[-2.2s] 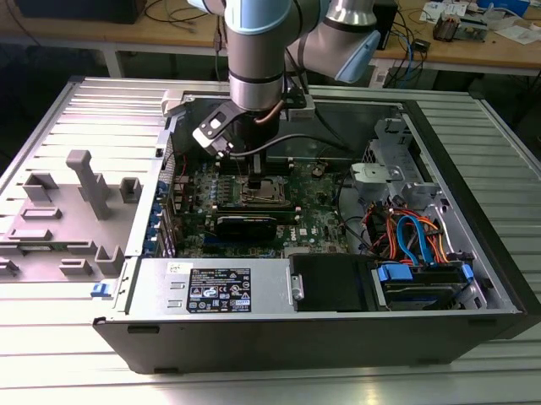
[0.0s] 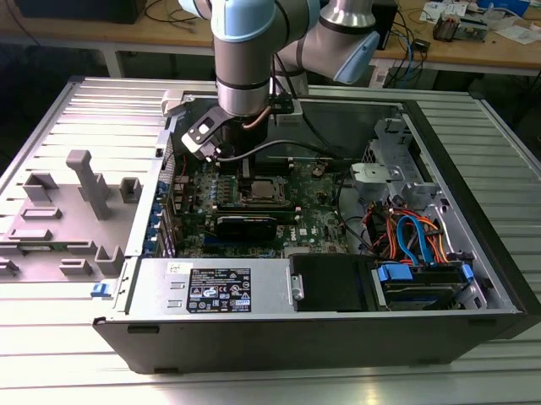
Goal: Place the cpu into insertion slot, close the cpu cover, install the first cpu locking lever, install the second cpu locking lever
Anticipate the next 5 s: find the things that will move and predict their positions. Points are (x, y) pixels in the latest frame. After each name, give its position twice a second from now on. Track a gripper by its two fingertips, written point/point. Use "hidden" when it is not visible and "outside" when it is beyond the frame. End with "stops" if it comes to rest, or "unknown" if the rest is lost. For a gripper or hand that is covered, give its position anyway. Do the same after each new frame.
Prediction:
gripper: (245, 190)/(245, 190) (246, 189)/(246, 189) (245, 190)/(245, 190) (245, 190)/(245, 190) (246, 190)/(246, 189) (246, 189)/(246, 189) (255, 189)/(255, 189) (262, 189)/(262, 189) stops

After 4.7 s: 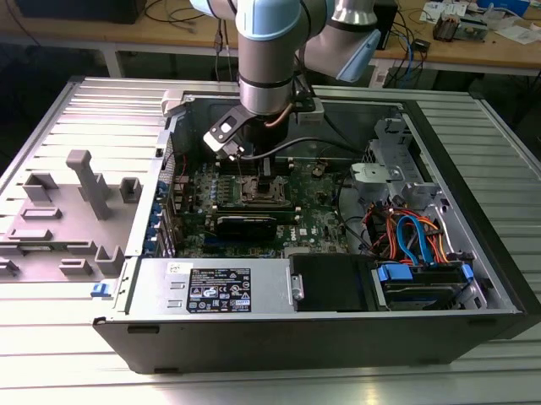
gripper: (263, 189)/(263, 189) (263, 189)/(263, 188) (263, 184)/(263, 184) (263, 180)/(263, 180) (263, 179)/(263, 179) (264, 177)/(264, 177) (264, 174)/(264, 174) (264, 169)/(264, 169) stops

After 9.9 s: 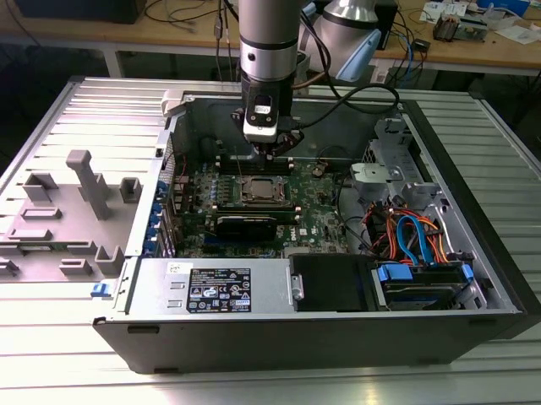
gripper: (265, 166)/(265, 166) (265, 166)/(265, 166) (265, 166)/(265, 166) (265, 166)/(265, 166) (265, 166)/(265, 166) (265, 166)/(265, 166) (265, 166)/(265, 166) (264, 166)/(264, 166) (255, 165)/(254, 165) (247, 165)/(247, 165) (245, 162)/(245, 162)

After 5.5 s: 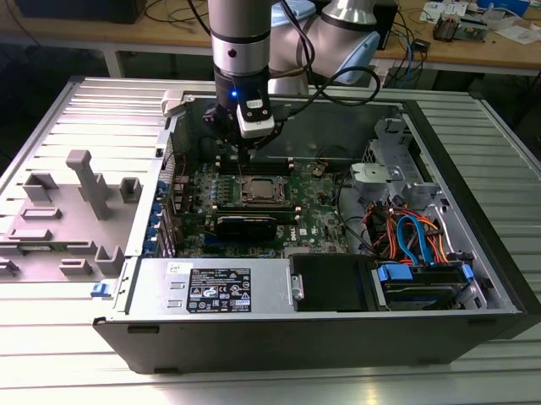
gripper: (244, 162)/(244, 162) (244, 162)/(244, 162) (244, 162)/(244, 162) (243, 161)/(243, 161) (242, 161)/(242, 161) (240, 161)/(240, 161) (236, 161)/(236, 161) (233, 161)/(233, 161) (231, 161)/(231, 161) stops

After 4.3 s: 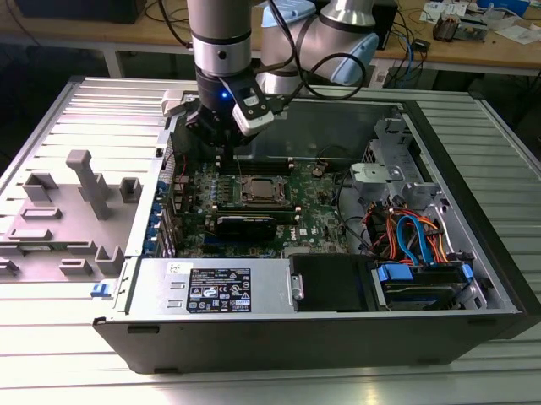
second metal CPU locking lever: (238, 165) (238, 165) (238, 165) (238, 165) (240, 165) (244, 166) (249, 168) stops
gripper: (229, 161)/(229, 161) (229, 159)/(229, 159) (228, 158)/(228, 158) (231, 155)/(231, 155) (235, 155)/(234, 155) (239, 156)/(239, 156) (245, 157)/(244, 157) stops

